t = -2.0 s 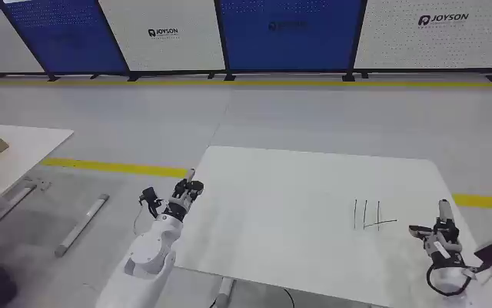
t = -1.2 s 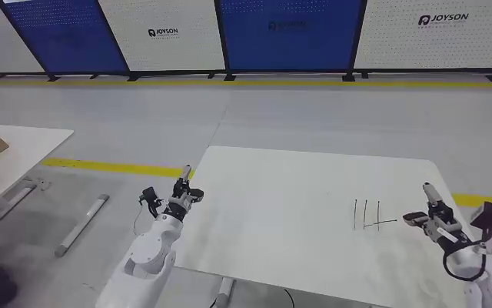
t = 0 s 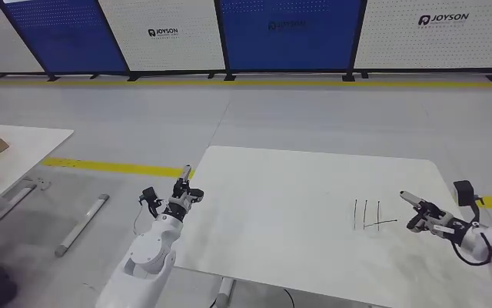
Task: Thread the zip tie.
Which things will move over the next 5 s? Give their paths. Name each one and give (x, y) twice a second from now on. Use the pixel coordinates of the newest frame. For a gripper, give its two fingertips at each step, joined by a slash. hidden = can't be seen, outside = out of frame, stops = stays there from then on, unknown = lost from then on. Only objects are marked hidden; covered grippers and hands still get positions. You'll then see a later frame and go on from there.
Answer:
black zip tie: (381, 223) (381, 223) (381, 223) (381, 223) (381, 223) (381, 223) (381, 223) (385, 219) (378, 210) (347, 200) (339, 197)
robot's right gripper: (401, 192)/(409, 221) (401, 193)/(419, 221) (390, 195)/(408, 221) (389, 200)/(407, 227) (389, 207)/(399, 222) (388, 211)/(397, 224) (388, 215)/(391, 219) (397, 212)/(397, 212) (403, 207)/(403, 207) (360, 195)/(360, 195) (354, 191)/(354, 191)

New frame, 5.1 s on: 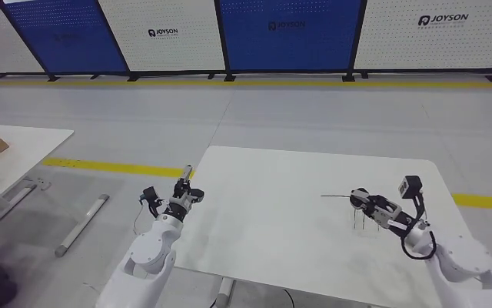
black zip tie: (338, 196) (326, 193) (313, 192) (296, 199) (283, 204) (283, 204) (283, 205) (283, 206) (281, 206) (275, 203) (270, 201)
robot's left gripper: (198, 190)/(189, 164) (231, 216)/(233, 196) (243, 217)/(249, 199) (263, 220)/(275, 206) (271, 215)/(284, 199) (271, 209)/(284, 192) (274, 209)/(287, 192) (280, 205)/(286, 196) (286, 204)/(286, 204) (280, 200)/(280, 200) (270, 198)/(270, 198)
robot's right gripper: (350, 191)/(350, 192) (335, 186)/(335, 186) (319, 191)/(319, 191) (305, 194)/(305, 194) (295, 199)/(295, 200) (295, 199)/(295, 200) (295, 199)/(295, 200) (295, 199)/(295, 200) (295, 199)/(295, 200) (298, 197)/(300, 208) (318, 190)/(315, 210)

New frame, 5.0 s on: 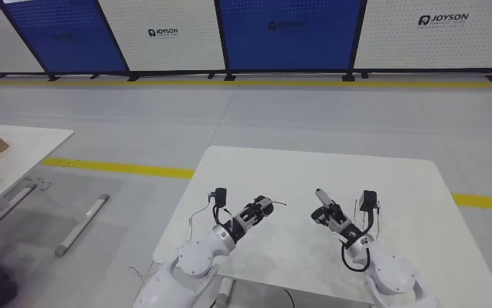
black zip tie: (271, 201) (256, 190) (243, 182) (255, 196) (262, 202) (268, 205) (271, 211) stops
robot's left gripper: (270, 198)/(270, 198) (259, 184)/(259, 184) (239, 178)/(239, 178) (257, 197)/(258, 197) (260, 199)/(261, 198) (263, 192)/(262, 192) (265, 203)/(265, 203) (272, 209)/(272, 209) stops
robot's right gripper: (318, 190)/(315, 210) (318, 190)/(315, 210) (318, 190)/(315, 210) (318, 190)/(315, 210) (318, 190)/(315, 210) (318, 190)/(315, 210) (318, 190)/(315, 210) (314, 193)/(314, 211) (333, 185)/(346, 204) (336, 184)/(351, 202) (349, 192)/(382, 207)

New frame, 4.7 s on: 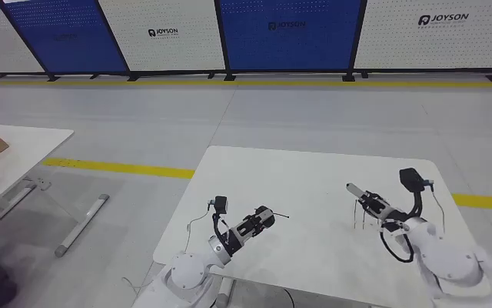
robot's right gripper: (347, 186)/(370, 204) (349, 192)/(382, 207) (371, 200)/(408, 215) (367, 202)/(408, 217) (367, 202)/(408, 217) (359, 200)/(399, 211) (354, 203)/(393, 212) (346, 203)/(384, 210) (344, 204)/(381, 211) stops

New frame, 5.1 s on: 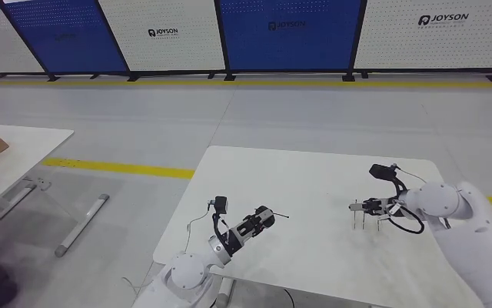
black zip tie: (364, 215) (364, 215) (364, 215) (364, 215) (364, 215) (364, 214) (366, 213) (366, 208) (363, 203) (363, 195) (364, 192)
robot's right gripper: (348, 207)/(379, 213) (357, 211)/(374, 215) (357, 212)/(374, 216) (356, 214)/(369, 217) (356, 214)/(367, 217) (362, 216)/(362, 216) (361, 213)/(362, 213) (371, 207)/(371, 207) (371, 208)/(372, 208) (358, 187)/(359, 187) (360, 190)/(360, 190)

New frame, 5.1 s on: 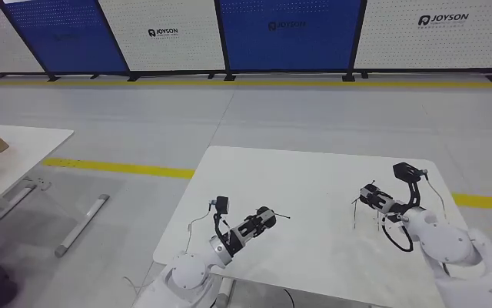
black zip tie: (273, 213) (288, 213) (290, 211) (291, 210) (291, 210) (297, 211) (292, 205) stops
black zip tie: (364, 192) (364, 192) (364, 192) (362, 191) (362, 191) (357, 192) (348, 197) (339, 198) (333, 199) (328, 199) (323, 199)
robot's left gripper: (274, 210)/(274, 210) (288, 208)/(288, 208) (291, 206)/(291, 206) (292, 207)/(292, 207) (292, 207)/(292, 206) (298, 207)/(298, 207) (293, 201)/(293, 201) stops
robot's right gripper: (360, 190)/(360, 190) (360, 190)/(360, 190) (360, 190)/(360, 190) (359, 187)/(359, 187) (358, 187)/(358, 187) (354, 188)/(354, 188) (345, 193)/(345, 193) (342, 194)/(342, 194) (329, 196)/(329, 196) (324, 196)/(325, 196) (320, 195)/(320, 195)

